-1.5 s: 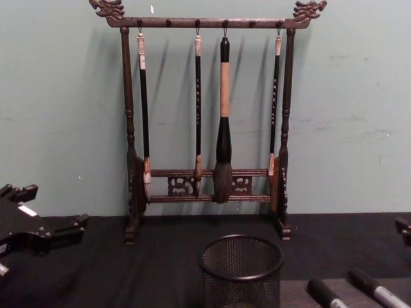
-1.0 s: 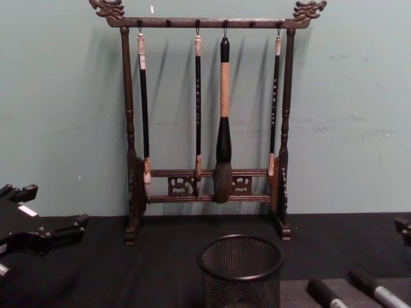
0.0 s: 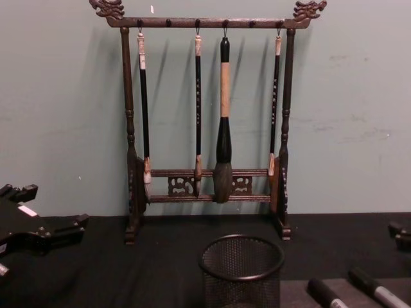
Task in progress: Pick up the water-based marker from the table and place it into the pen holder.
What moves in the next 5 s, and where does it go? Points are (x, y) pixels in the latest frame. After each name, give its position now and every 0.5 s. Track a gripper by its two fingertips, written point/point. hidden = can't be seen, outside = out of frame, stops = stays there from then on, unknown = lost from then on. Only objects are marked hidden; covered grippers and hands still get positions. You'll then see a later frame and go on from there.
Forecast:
robot's right gripper: (394, 228)/outside (374, 235)/outside (365, 256)/(410, 236) (360, 280)/(402, 258) (362, 289)/(404, 269) (360, 297)/(402, 276) (360, 303)/(402, 282) (362, 306)/(404, 287) (363, 304)/(400, 287) (372, 299)/(391, 291) (379, 297)/(388, 293)

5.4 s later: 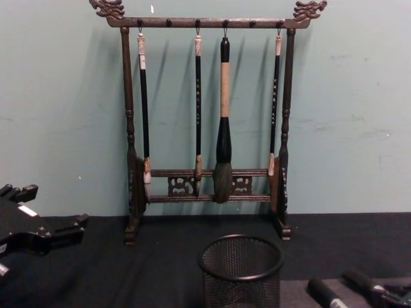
black-capped marker with silver label: (392, 302) (392, 271) (390, 257) (379, 242) (361, 222) (329, 205) (293, 204) (259, 201) (237, 203) (223, 204) (233, 238)
robot's right gripper: (378, 295)/(387, 291) (376, 264)/(385, 260) (373, 245)/(382, 241) (363, 231)/(372, 226) (346, 212)/(355, 207) (313, 191)/(322, 186) (276, 196)/(285, 190) (243, 191)/(252, 185) (221, 193)/(230, 187) (208, 196)/(217, 190) (204, 196)/(213, 189)

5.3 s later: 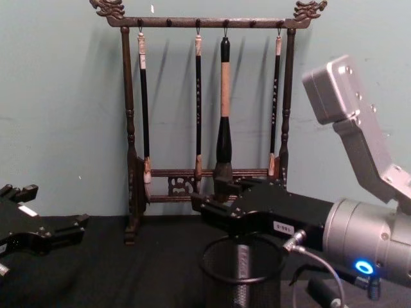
robot's right gripper: (197, 199)/(218, 185) (188, 206)/(228, 179) (187, 207)/(230, 178) (187, 207)/(230, 178) (187, 207)/(230, 178) (187, 207)/(230, 178) (166, 190)/(211, 164) (176, 186)/(223, 160) (201, 176)/(249, 153) (251, 185)/(299, 166) (287, 191)/(336, 174)

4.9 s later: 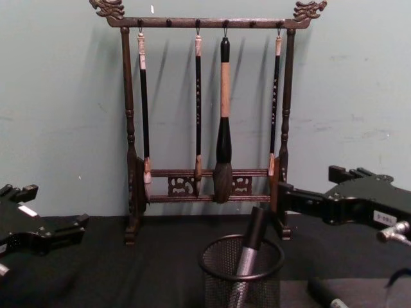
robot's right gripper: (283, 191)/(332, 173) (294, 205)/(344, 187) (295, 223)/(344, 203) (307, 233)/(357, 211) (305, 232)/(355, 210) (316, 235)/(366, 214) (325, 259)/(375, 238) (320, 292)/(369, 272) (319, 307)/(368, 288) outside/(367, 297) outside/(366, 301)

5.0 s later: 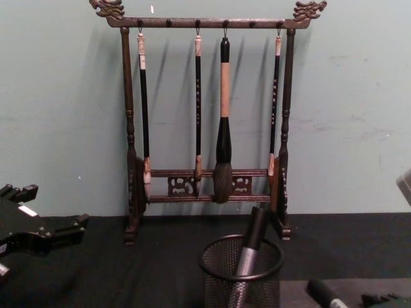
black-capped marker with silver label: (349, 307) (349, 307) (349, 307) (348, 307) (347, 307) (343, 291) (338, 260) (327, 227) (310, 189) (282, 181) (254, 181)
robot's right gripper: outside/(366, 301) outside/(366, 301) outside/(359, 304) outside outside/(348, 307) (331, 286)/(341, 282) (328, 255)/(337, 252) (320, 210)/(330, 208) (299, 177)/(308, 175) (269, 169)/(279, 167) (244, 172)/(254, 169)

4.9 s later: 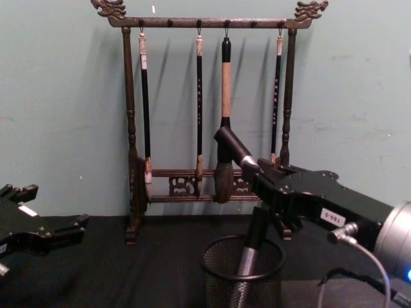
black-capped marker with silver label: (259, 179) (237, 187) (224, 196) (224, 198) (231, 272) stops
robot's right gripper: (249, 170)/(259, 167) (227, 180)/(237, 177) (215, 188)/(225, 185) (214, 188)/(225, 184) (201, 191)/(235, 180) (195, 194)/(242, 179) (213, 192)/(261, 178) (253, 192)/(301, 180) (285, 191)/(333, 180) (308, 196)/(356, 186) (308, 220)/(356, 208)

